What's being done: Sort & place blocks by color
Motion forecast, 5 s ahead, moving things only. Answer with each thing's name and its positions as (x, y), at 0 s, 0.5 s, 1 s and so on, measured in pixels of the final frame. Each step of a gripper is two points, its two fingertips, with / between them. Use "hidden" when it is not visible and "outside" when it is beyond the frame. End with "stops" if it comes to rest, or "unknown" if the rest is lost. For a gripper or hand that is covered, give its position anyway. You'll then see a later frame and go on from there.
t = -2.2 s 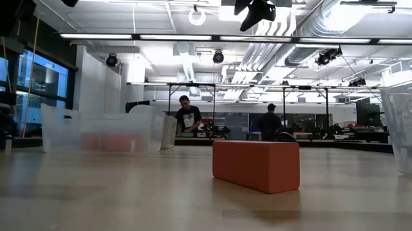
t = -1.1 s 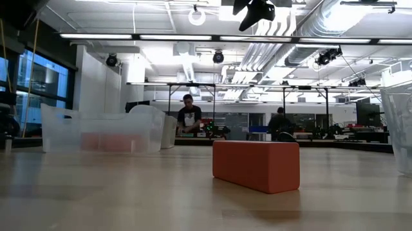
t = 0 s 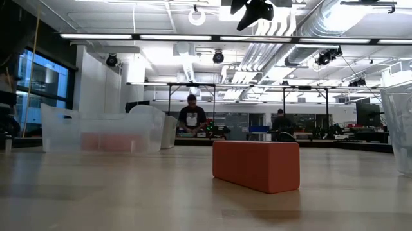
green arch block: hidden hidden (3, 99) (74, 58) (142, 38) (176, 49) (189, 38) (191, 33) (194, 32) (194, 34) (202, 38)
robot's left gripper: outside outside outside (56, 60)/(57, 52) (144, 46)/(145, 41) (167, 60)/(168, 59) (181, 50)/(181, 50) (184, 45)/(184, 45) (187, 42)/(187, 42) stops
robot's right gripper: (232, 15)/(239, 29) (232, 15)/(239, 29) (232, 15)/(239, 29) (230, 8)/(237, 25) outside/(227, 13) outside/(219, 10) (197, 16)/(210, 36) (189, 13)/(202, 34) (189, 23)/(201, 38) (191, 26)/(198, 35) (197, 31)/(205, 40)

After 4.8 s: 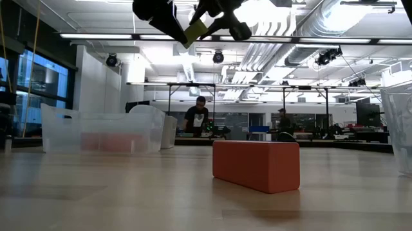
green arch block: (194, 34) (214, 44) (265, 53) (338, 63) (382, 69) hidden hidden hidden hidden hidden hidden
robot's left gripper: (187, 42)/(186, 43) (187, 42)/(186, 43) (182, 45)/(182, 47) (175, 50)/(177, 50) (175, 51)/(178, 50) (175, 52)/(179, 48) (175, 52)/(179, 48) (175, 52)/(179, 48) (175, 52)/(180, 48) (179, 47)/(186, 36) outside
robot's right gripper: (192, 26)/(199, 35) (211, 36)/(219, 44) (264, 47)/(269, 51) (334, 61)/(334, 63) outside outside outside outside outside outside outside

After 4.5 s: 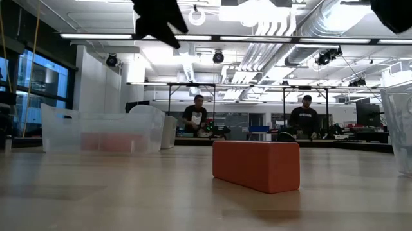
red rectangular block: (256, 166) (256, 166) (256, 166) (256, 166) (256, 166) (256, 166) (256, 166) (256, 166) (256, 165) (257, 165) (252, 158)
robot's left gripper: (179, 47)/(186, 36) outside outside (128, 42)/(121, 28) (103, 56)/(93, 56) (107, 59)/(98, 60) stops
robot's right gripper: outside outside outside/(388, 8) outside outside/(274, 31) (246, 76)/(286, 105) (235, 113)/(278, 138) (235, 82)/(281, 112) (224, 69)/(267, 95) (245, 139)/(290, 152) (258, 169)/(294, 174)

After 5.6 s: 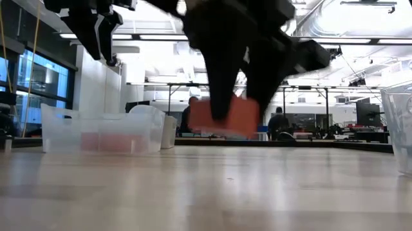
red rectangular block: (224, 117) (202, 49) (205, 46) (201, 44) (183, 38) (173, 34) (173, 31) (174, 32) (166, 40) (128, 68) (105, 97)
robot's left gripper: (109, 61)/(99, 61) (119, 66)/(110, 67) (134, 69)/(128, 59) (159, 46)/(160, 22) (163, 43)/(170, 18) (166, 41)/(173, 18) (168, 37)/(172, 22) (171, 33)/(173, 25) (167, 39)/(169, 32) (129, 66)/(131, 62) (105, 94)/(106, 93)
robot's right gripper: (226, 124)/(245, 130) (201, 52)/(214, 57) (218, 48)/(227, 51) (210, 49)/(213, 51) (191, 46)/(194, 47) (180, 41)/(183, 43) (180, 40)/(184, 41) (180, 39)/(185, 41) (178, 37)/(189, 42) (181, 39)/(192, 44) (181, 42)/(194, 47)

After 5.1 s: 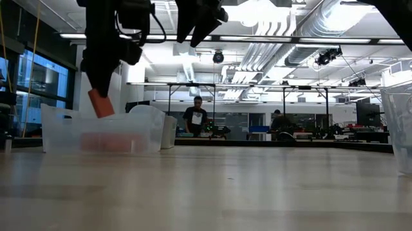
red rectangular block: (101, 103) (91, 120) (91, 121) (88, 137) (87, 141) stops
robot's left gripper: (102, 98)/(103, 97) (92, 113)/(93, 113) (91, 113)/(93, 112) (90, 113)/(93, 111) (111, 48)/(112, 39) (91, 5)/outside (99, 16)/(93, 3) (108, 44)/(101, 32) (109, 62)/(103, 50) stops
robot's right gripper: (181, 42)/(193, 47) (180, 42)/(192, 47) (179, 42)/(192, 46) (179, 42)/(192, 47) (178, 13)/(192, 27) outside outside outside outside outside outside

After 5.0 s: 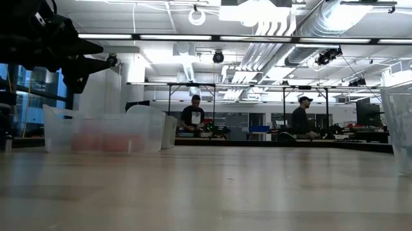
robot's right gripper: outside (324, 36)/(335, 46) (317, 26)/(314, 47) (332, 29)/(318, 45) (356, 28)/(333, 48) (368, 38)/(342, 61) (364, 40)/(339, 61) stops

